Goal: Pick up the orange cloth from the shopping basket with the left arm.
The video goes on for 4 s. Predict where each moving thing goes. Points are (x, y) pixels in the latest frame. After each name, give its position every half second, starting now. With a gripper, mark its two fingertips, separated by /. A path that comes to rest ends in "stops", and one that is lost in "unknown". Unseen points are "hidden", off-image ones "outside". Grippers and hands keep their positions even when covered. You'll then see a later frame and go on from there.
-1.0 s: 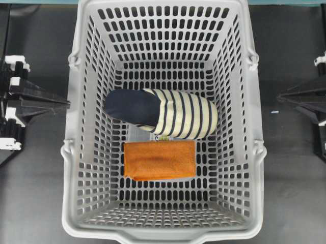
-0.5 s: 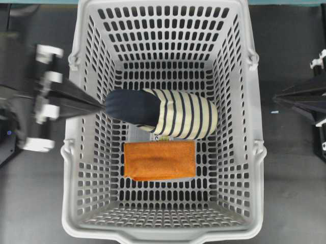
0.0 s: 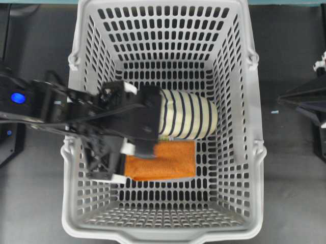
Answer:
orange cloth: (160, 161) (160, 161) (160, 160) (160, 160) (159, 157) (154, 137) (155, 130) (156, 125) (157, 121)
left gripper: (138, 158)/(144, 119) (148, 167)/(152, 132) (157, 174)/(159, 144) (156, 164)/(157, 155) (154, 159)/(154, 151) (148, 128)/(148, 121) (148, 121)/(149, 114) (148, 115)/(149, 108) (149, 112)/(149, 105)
right gripper: (278, 97)/(278, 100) (280, 97)/(280, 100) (281, 98)/(281, 101) (281, 99)/(281, 102) (284, 98)/(284, 101) (286, 97)/(286, 100) (287, 98)/(287, 101) stops

